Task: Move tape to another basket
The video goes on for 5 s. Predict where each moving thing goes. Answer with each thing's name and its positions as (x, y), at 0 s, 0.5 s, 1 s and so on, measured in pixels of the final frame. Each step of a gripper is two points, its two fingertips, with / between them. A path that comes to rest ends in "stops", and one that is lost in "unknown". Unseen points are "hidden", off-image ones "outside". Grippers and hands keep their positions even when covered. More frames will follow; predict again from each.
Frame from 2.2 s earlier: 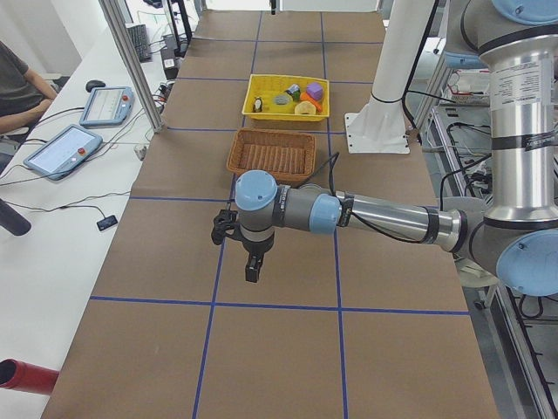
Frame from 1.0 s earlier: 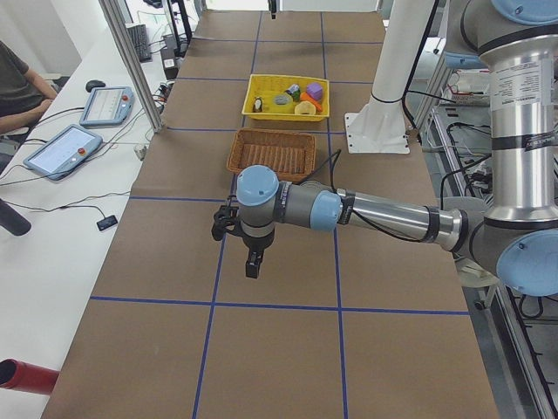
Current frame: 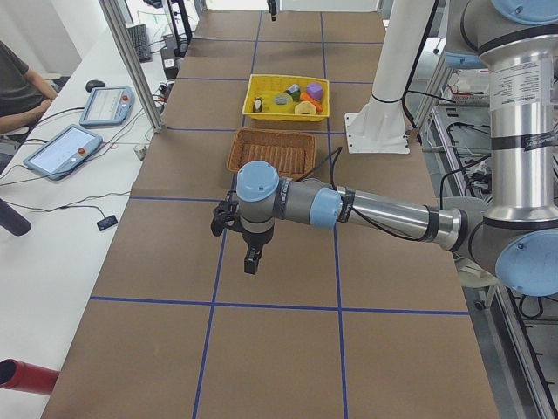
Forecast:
yellow tape roll: (282, 102) (282, 102) (282, 102) (282, 102) (282, 102) (282, 102) (282, 102) (282, 102) (280, 100) (276, 94) (272, 89)
robot's left gripper: (253, 269)/(262, 241) (252, 259)/(261, 231) (256, 256)/(266, 229) (258, 253)/(266, 225) (259, 249)/(266, 220) stops
robot's right gripper: (275, 23)/(272, 15) (275, 23)/(272, 16) (273, 27)/(270, 21) (269, 51)/(269, 44) (274, 72)/(273, 66) (280, 87)/(277, 80) (277, 94)/(274, 86) (281, 99)/(277, 91) (283, 102)/(280, 94) (282, 101)/(281, 97) (274, 88)/(273, 86)

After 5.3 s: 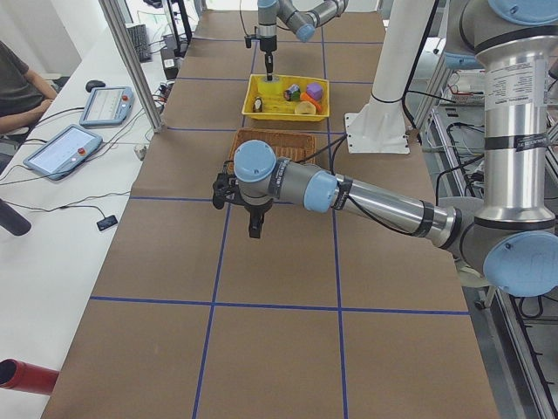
yellow tape roll: (269, 86) (274, 83) (278, 81) (280, 81) (282, 84) (287, 86) (291, 82) (296, 78) (299, 74) stops
robot's left gripper: (257, 233)/(262, 204) (252, 181)/(255, 154) (251, 155)/(256, 128) (239, 156)/(250, 132) (245, 147)/(251, 122) (259, 134)/(259, 109) (273, 110)/(268, 85) (292, 97)/(285, 74) (296, 89)/(288, 66) (298, 77)/(287, 57) (297, 77)/(286, 58)
robot's right gripper: (270, 81)/(270, 80) (273, 81)/(273, 81) (279, 80)/(280, 81) (282, 82)/(282, 84) (282, 85)/(283, 86) (288, 88)/(289, 90) (295, 85)/(296, 88) (298, 82)/(300, 85) (298, 82)/(300, 86) (300, 81)/(302, 85) (302, 80)/(304, 84)

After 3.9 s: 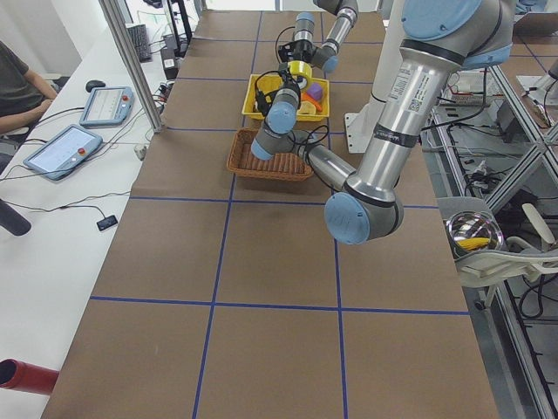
yellow tape roll: (299, 74) (300, 73) (302, 72) (303, 72) (304, 74) (304, 76) (302, 78) (292, 87) (288, 101) (287, 115) (285, 128)
robot's left gripper: (296, 92)/(288, 69) (298, 77)/(287, 58) (298, 77)/(286, 58) (298, 74)/(287, 55) (299, 75)/(290, 57) (299, 69)/(295, 62) (298, 69)/(296, 65) (289, 82)/(287, 77) (283, 96)/(282, 91) (283, 117)/(282, 112) (283, 126)/(283, 122)
robot's right gripper: (298, 82)/(300, 86) (300, 82)/(301, 86) (302, 79)/(303, 83) (304, 82)/(306, 86) (304, 84)/(306, 88) (304, 85)/(306, 89) (300, 79)/(307, 93) (291, 72)/(298, 89) (276, 71)/(279, 84) (262, 63)/(265, 72) (260, 54)/(262, 59)

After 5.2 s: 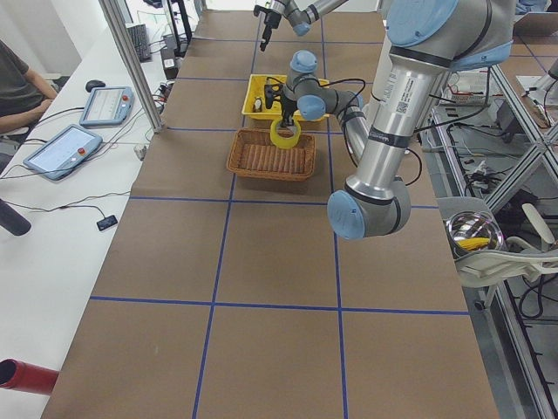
yellow tape roll: (285, 133) (281, 143) (276, 154) (274, 157) (274, 158) (274, 158) (274, 158) hidden hidden hidden (274, 158)
robot's left gripper: (283, 127)/(283, 123) (279, 138)/(279, 134) (276, 149)/(275, 146) (273, 155)/(273, 152) (273, 159)/(273, 150) (268, 145)/(266, 129) (263, 160)/(266, 142) (237, 215)/(248, 194) (233, 254)/(245, 229) (239, 254)/(248, 227) (239, 254)/(249, 227)
robot's right gripper: (261, 50)/(262, 53) (263, 43)/(262, 41) (265, 36)/(262, 30) (265, 25)/(260, 18) (263, 23)/(258, 16) (263, 22)/(258, 15) (264, 19)/(259, 12) (265, 18)/(261, 10) (270, 16)/(266, 9) (278, 16)/(274, 9) (283, 15)/(280, 9)

